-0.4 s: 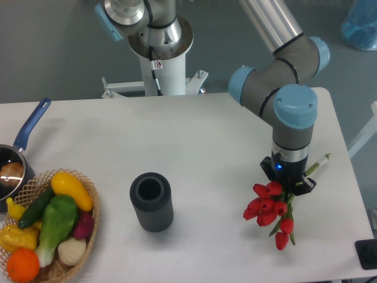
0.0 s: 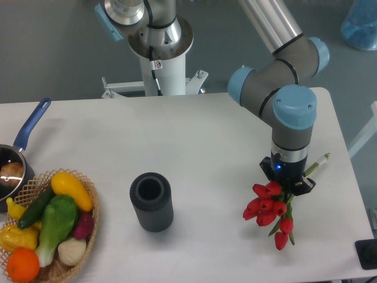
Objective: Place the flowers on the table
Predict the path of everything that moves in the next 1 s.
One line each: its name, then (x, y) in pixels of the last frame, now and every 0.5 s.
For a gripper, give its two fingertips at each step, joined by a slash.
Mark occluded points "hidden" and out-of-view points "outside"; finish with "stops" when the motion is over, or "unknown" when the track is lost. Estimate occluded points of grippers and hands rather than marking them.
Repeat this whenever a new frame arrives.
red tulip bouquet: (277, 205) (266, 213) (263, 231)
robot gripper: (283, 191)/(290, 195) (270, 199)/(278, 202) (253, 196)/(285, 210)

